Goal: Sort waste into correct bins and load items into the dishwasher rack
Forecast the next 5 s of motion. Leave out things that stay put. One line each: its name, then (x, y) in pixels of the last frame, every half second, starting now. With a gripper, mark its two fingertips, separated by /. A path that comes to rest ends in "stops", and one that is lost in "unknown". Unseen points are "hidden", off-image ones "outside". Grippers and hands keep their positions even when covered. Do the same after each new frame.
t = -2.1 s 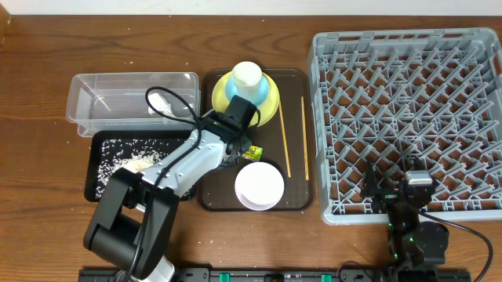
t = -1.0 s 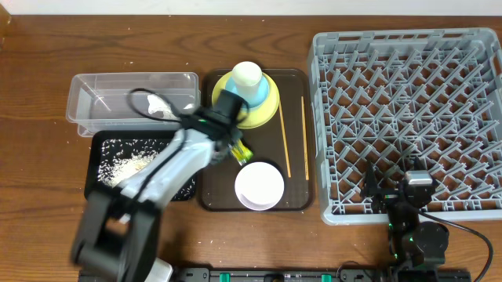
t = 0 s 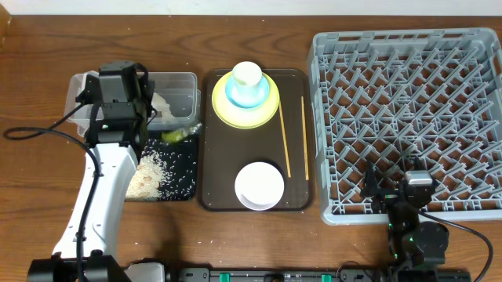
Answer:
yellow-green snack wrapper: (179, 134) (182, 167) (182, 167) (182, 167) (182, 167) (182, 167) (182, 167) (178, 162) (171, 149) (156, 119) (139, 94)
robot's left gripper: (138, 83)/(138, 83) (157, 117)/(158, 113) (159, 156)/(169, 150) (165, 168)/(175, 163) (167, 167)/(177, 164) (170, 173)/(181, 169) (173, 172)/(179, 170) (176, 171)/(176, 171) (170, 158)/(170, 158) (154, 124)/(154, 123) (141, 94)/(141, 94)

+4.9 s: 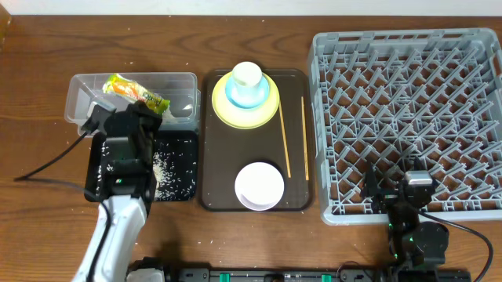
yellow-green snack wrapper: (136, 93) (147, 99) (158, 105) stops
robot's left gripper: (140, 100)/(141, 99) (138, 92)/(142, 84) (161, 94)/(166, 88) (177, 105)/(188, 101) (148, 90)/(163, 83) (133, 95)/(164, 81) stops
robot's right gripper: (369, 160)/(412, 159) (369, 160)/(412, 159) (369, 160)/(413, 159) (369, 160)/(412, 159) (369, 160)/(413, 159) (374, 155)/(420, 154) (379, 146)/(430, 142) (354, 85)/(399, 74) (302, 74)/(330, 67) (281, 99)/(284, 98) (280, 122)/(283, 121)

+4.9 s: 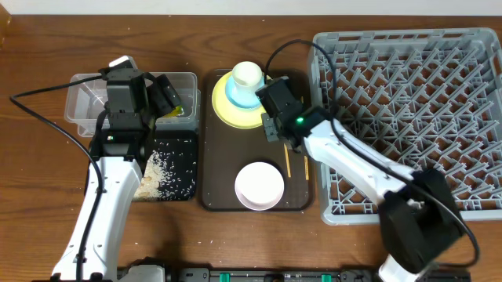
wooden chopstick: (285, 136) (285, 136) (287, 130) (299, 96) (332, 74) (359, 81) (359, 86) (357, 91) (354, 99) (351, 102) (345, 113)
robot's right gripper: (279, 119)/(282, 118) (282, 133)/(285, 132) (284, 133)/(284, 133) (291, 113)/(291, 113) (335, 76)/(335, 76) (362, 81)/(362, 81) (357, 84)/(357, 84) (356, 87)/(356, 87) (354, 98)/(354, 98) (350, 100)/(350, 100) (347, 100)/(352, 100)

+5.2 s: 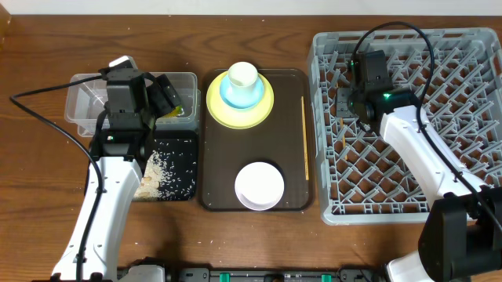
wooden chopstick: (304, 138) (304, 138) (304, 138) (304, 138) (304, 138) (304, 138) (304, 138) (304, 138) (302, 139) (298, 140) (298, 128)
robot's right gripper: (347, 100)/(352, 100) (322, 103)/(330, 102) (288, 111)/(297, 109) (290, 131)/(302, 129) (290, 132)/(304, 131) (291, 133)/(299, 133) (291, 131)/(302, 131) (295, 131)/(307, 131) (292, 134)/(301, 135) (294, 136)/(298, 136) (296, 135)/(296, 135)

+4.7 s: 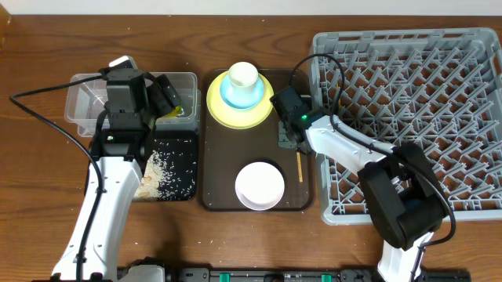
wooden chopstick: (297, 140) (298, 121) (336, 95) (355, 98) (356, 103) (354, 107) (352, 109) stops
robot's right gripper: (296, 136)/(297, 136) (294, 121)/(294, 121) (340, 82)/(340, 82) (357, 95)/(357, 95) (361, 99)/(361, 99) (355, 99)/(366, 98) (313, 89)/(317, 89) (239, 143)/(239, 143) (244, 190)/(244, 190) (252, 206)/(252, 200) (249, 217)/(248, 202)

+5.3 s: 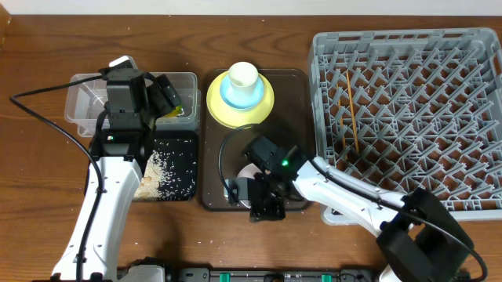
pinkish-white bowl: (260, 186) (259, 191) (258, 183) (260, 170) (262, 157) (264, 144) (299, 59) (344, 34) (348, 44) (354, 54) (355, 60)
robot's right gripper: (253, 222)/(253, 208) (256, 220)/(256, 215) (262, 207)/(262, 203) (255, 189)/(256, 189) (256, 185)/(256, 185) (254, 156)/(254, 156) (285, 62)/(285, 62) (349, 34)/(349, 34) (346, 48)/(346, 48) (369, 52)/(369, 54) (376, 53)/(378, 60)

